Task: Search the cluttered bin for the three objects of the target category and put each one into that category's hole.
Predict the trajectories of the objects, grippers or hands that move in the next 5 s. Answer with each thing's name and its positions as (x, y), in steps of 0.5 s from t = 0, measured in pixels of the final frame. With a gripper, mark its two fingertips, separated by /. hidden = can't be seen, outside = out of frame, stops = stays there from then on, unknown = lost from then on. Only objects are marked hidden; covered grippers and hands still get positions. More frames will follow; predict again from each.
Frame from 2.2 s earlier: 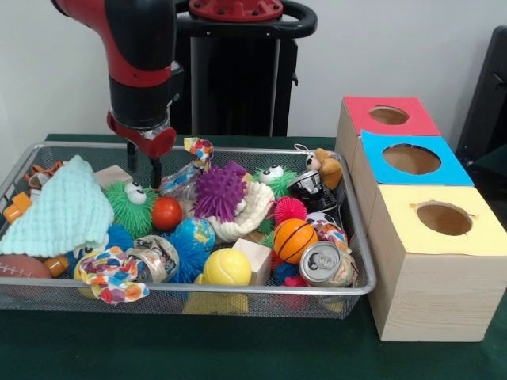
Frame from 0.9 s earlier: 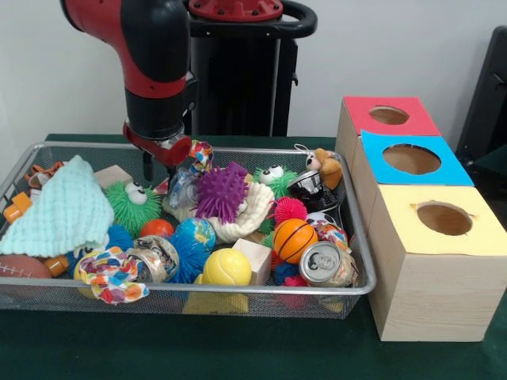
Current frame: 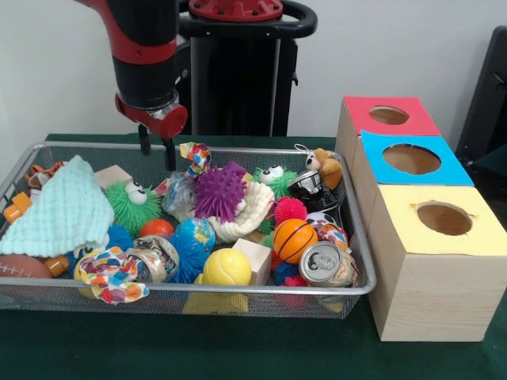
crushed clear plastic bottle: (180, 194) (173, 207) (173, 207) (173, 207) (173, 207) (173, 207) (173, 207) (173, 207) (173, 207) (172, 208) (164, 209)
gripper: (164, 164)/(145, 153) (154, 153)/(135, 141) (153, 152)/(133, 141) (160, 154)/(138, 143) (161, 160)/(138, 149) (177, 176)/(154, 165) (188, 190)/(166, 180) (187, 193)/(164, 183) (179, 200)/(157, 189) (176, 211)/(154, 200) (169, 216)/(148, 205)

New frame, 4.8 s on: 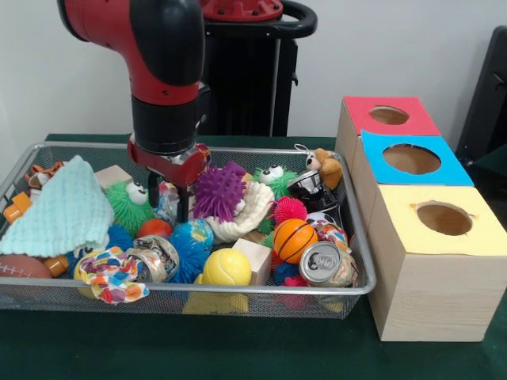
crushed clear plastic bottle: (170, 208) (156, 210) (165, 209) (167, 209) (170, 209) (170, 209) (174, 208) (175, 207) (174, 208) (175, 208) (182, 205)
small red ball: (154, 234) (139, 235) (145, 235) (148, 234) stops
gripper: (174, 216)/(152, 205) (161, 215)/(141, 204) (155, 213)/(135, 202) (139, 203)/(139, 203) (145, 207)/(145, 207) (164, 212)/(146, 202) (178, 208)/(159, 198) (179, 208)/(159, 199) (177, 212)/(163, 206) (175, 212)/(164, 207) (182, 208)/(170, 203)

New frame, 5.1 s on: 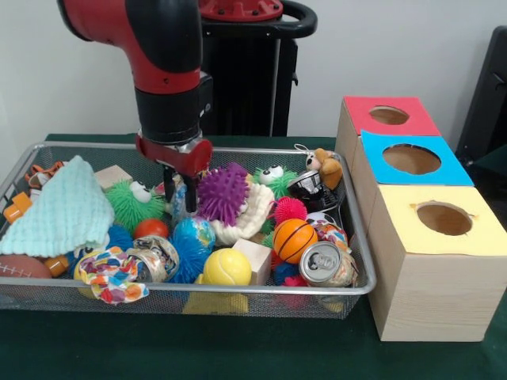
crushed clear plastic bottle: (183, 204) (200, 174) (224, 146) (260, 113) (295, 107) (326, 111) (360, 120) (381, 133) (402, 146) (409, 149) (410, 153)
gripper: (184, 207)/(172, 202) (201, 182)/(188, 178) (222, 148)/(208, 144) (261, 112)/(246, 108) (298, 105)/(282, 100) (329, 112)/(314, 107) (362, 119)/(347, 114) (382, 130)/(367, 124) (403, 145)/(388, 138) (410, 147)/(395, 141) (411, 151)/(395, 145)

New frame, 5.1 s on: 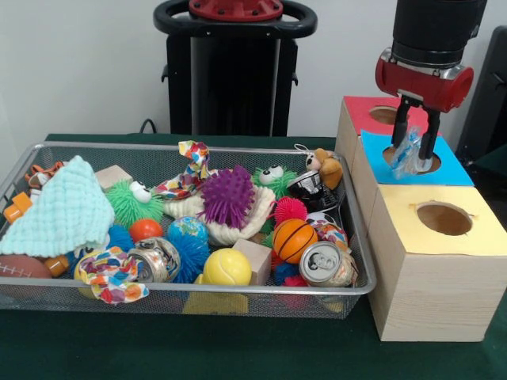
crushed clear plastic bottle: (410, 154) (406, 160) (405, 160) (401, 153) (393, 141) (401, 138) (417, 146) (420, 153) (408, 163) hidden hidden
gripper: (411, 152)/(395, 146) (404, 159)/(388, 153) (403, 159)/(387, 153) (399, 152)/(384, 145) (389, 138)/(375, 132) (398, 137)/(384, 131) (419, 144)/(405, 138) (420, 153)/(406, 147) (403, 167)/(389, 161) (408, 170)/(384, 159) (409, 167)/(384, 155)

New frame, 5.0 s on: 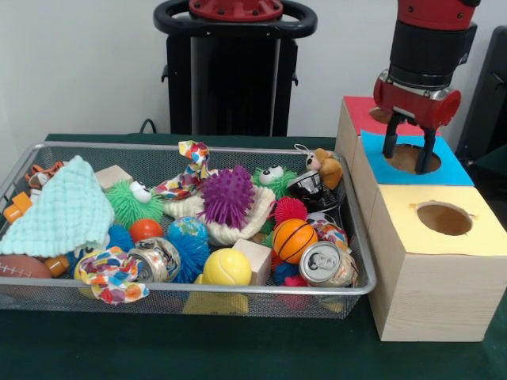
gripper: (411, 163)/(386, 152) (431, 136)/(404, 126) (426, 120)/(400, 111) (340, 137)/(318, 124) (307, 143)/(294, 135) (312, 147)/(312, 147) (315, 159)/(315, 159) (315, 168)/(315, 168) (315, 190)/(315, 190) (313, 208)/(313, 208) (277, 235)/(277, 235)

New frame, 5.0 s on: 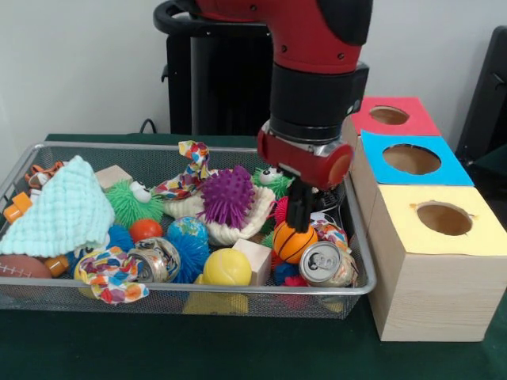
yellow tennis ball: (227, 271) (224, 270) (231, 275) (238, 277) (238, 277) (240, 277) (245, 276) (242, 278) stops
wooden cube: (251, 262) (250, 264) (248, 262) (255, 264) (255, 264) (258, 264) (265, 264) (265, 264) (263, 263) (261, 261) (259, 261)
small orange basketball: (295, 241) (295, 241) (295, 241) (297, 240) (297, 240) (299, 239) (304, 237) (304, 237) (305, 236) (306, 234) (301, 236)
gripper: (290, 225)/(290, 225) (243, 250)/(243, 250) (239, 248)/(239, 248) (247, 253)/(247, 253) (247, 253)/(247, 253) (249, 253)/(249, 253) (260, 253)/(260, 253) (263, 251)/(263, 251) (270, 243)/(270, 243) (276, 232)/(276, 232) (286, 233)/(286, 233)

